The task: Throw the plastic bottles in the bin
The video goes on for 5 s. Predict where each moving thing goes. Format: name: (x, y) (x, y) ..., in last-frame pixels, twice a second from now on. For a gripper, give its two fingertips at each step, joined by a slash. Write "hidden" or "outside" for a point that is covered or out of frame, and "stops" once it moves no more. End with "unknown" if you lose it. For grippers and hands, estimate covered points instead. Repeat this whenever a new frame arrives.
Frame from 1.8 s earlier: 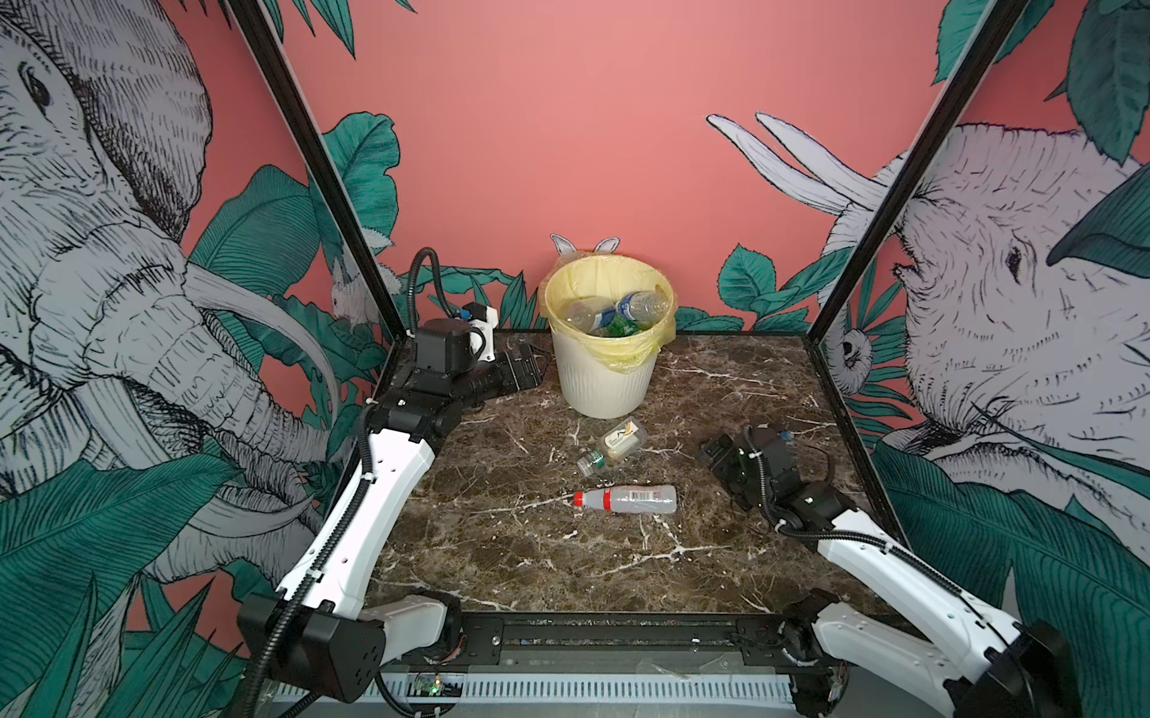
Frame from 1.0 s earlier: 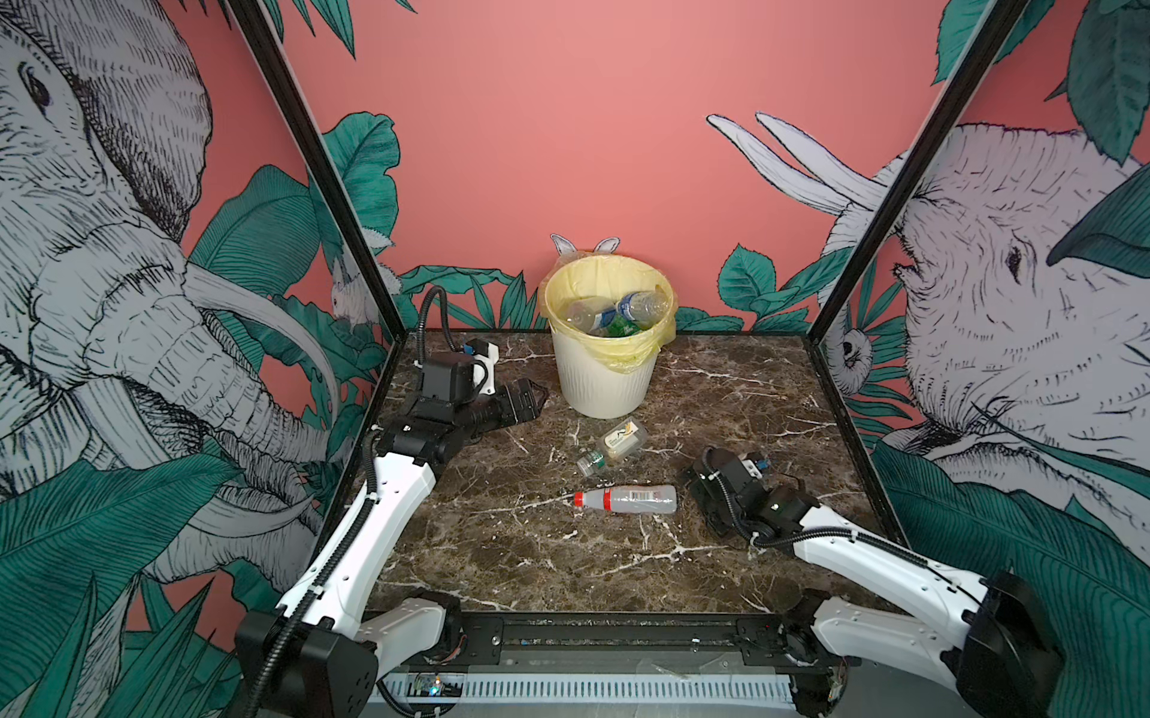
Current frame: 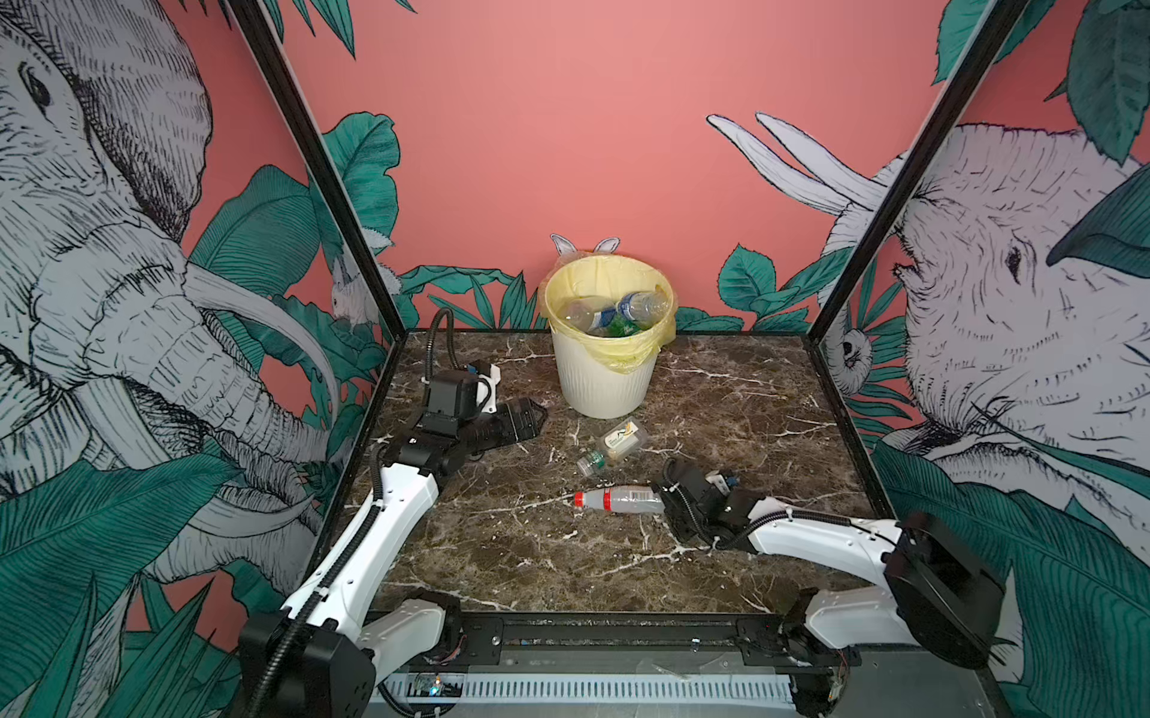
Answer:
clear bottle with red cap: (627, 499) (625, 497) (627, 509) (639, 491) (653, 478) (660, 460) (659, 434) (655, 395) (663, 390) (661, 348) (639, 313)
robot's left gripper: (508, 423)/(545, 412) (509, 430)/(545, 419) (508, 435)/(545, 423) (506, 435)/(543, 422) (505, 435)/(541, 419) (505, 434)/(541, 417) (506, 440)/(541, 422) stops
robot's right gripper: (652, 482)/(665, 516) (646, 482)/(656, 510) (651, 485)/(657, 505) (665, 463)/(671, 482) (683, 438)/(690, 455) (684, 418)/(693, 432) (683, 394)/(691, 407) (680, 355)/(686, 367) (685, 349)/(691, 361) (698, 353)/(704, 365) (661, 220)/(672, 247)

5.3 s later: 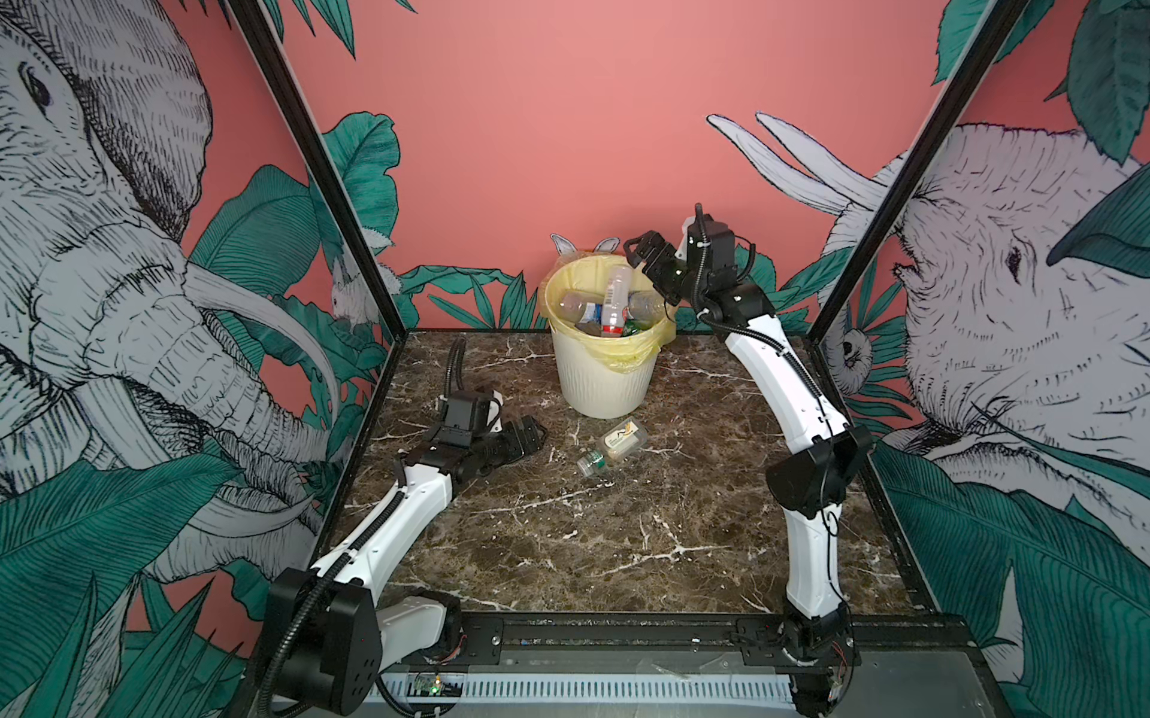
robot's left gripper: (512, 448)/(546, 431) (512, 447)/(547, 431) (517, 449)/(552, 434) (538, 446)/(573, 435) (561, 445)/(597, 441) (579, 444)/(615, 446) (591, 434)/(627, 441) (594, 440)/(630, 449) (606, 444)/(637, 454) (605, 450)/(626, 457) (591, 459)/(611, 464)
robot's right gripper: (633, 239)/(656, 267) (709, 278)/(740, 300) (709, 361)/(741, 380) (707, 397)/(737, 416) (712, 402)/(741, 421) stops

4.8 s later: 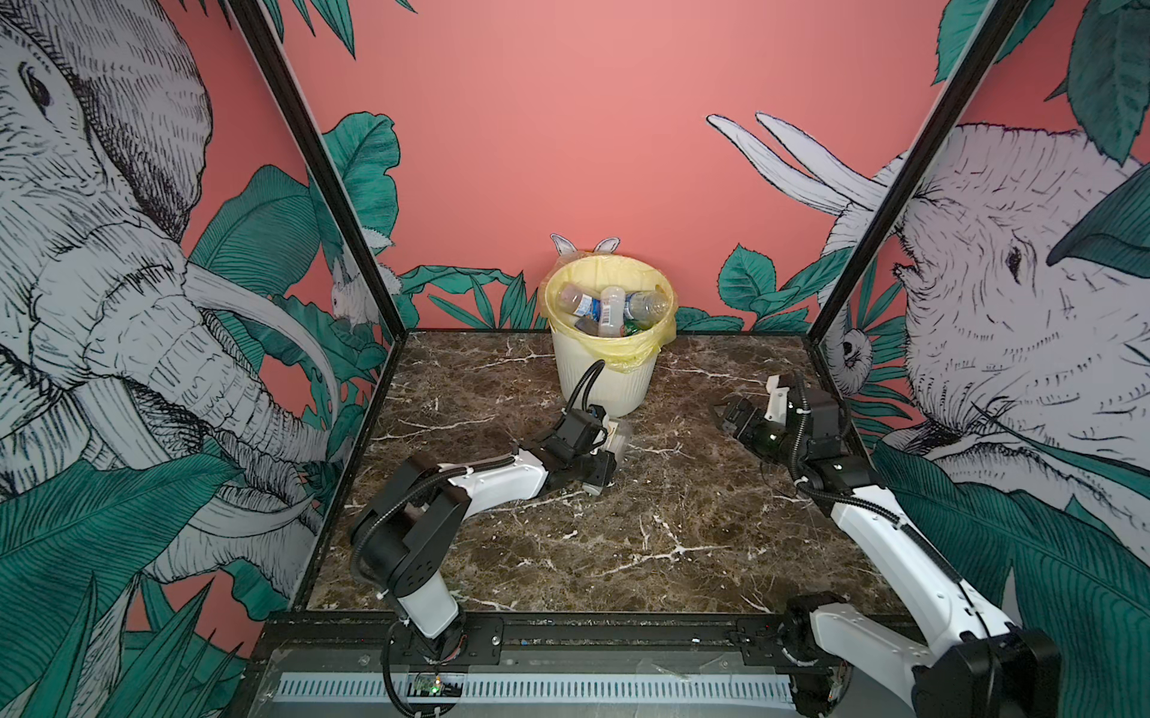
small bottle with green cap: (607, 456) (595, 460) (588, 442) (586, 413) (607, 341) (621, 325) stops
robot's left gripper: (596, 458)/(616, 463) (586, 461)/(606, 465) (576, 452)/(596, 456) (570, 438)/(591, 442) (584, 307)/(612, 304) (550, 292)/(592, 281) (499, 339)/(544, 330) (468, 389)/(515, 383) (454, 412)/(500, 408) (442, 420)/(487, 420) (436, 424)/(480, 423)
robot's right gripper: (711, 405)/(736, 426) (709, 404)/(733, 426) (709, 408)/(733, 431) (710, 407)/(733, 430) (710, 407)/(733, 431) (715, 404)/(739, 426) (721, 402)/(750, 422) (757, 412)/(798, 431) (779, 424)/(823, 445) (782, 431)/(827, 452) (783, 434)/(828, 455)

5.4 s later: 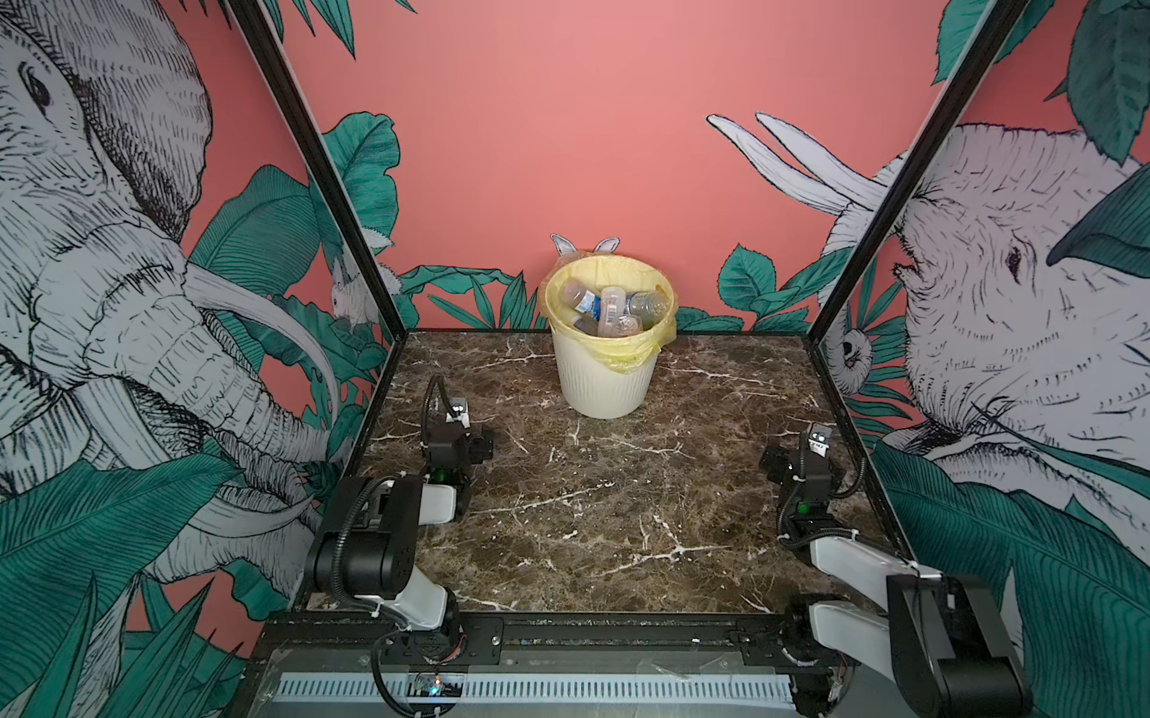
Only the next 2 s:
robot's right gripper: (779, 439)/(824, 456) (766, 441)/(810, 453) (751, 416)/(795, 422) (745, 425)/(787, 429) (744, 425)/(786, 428)

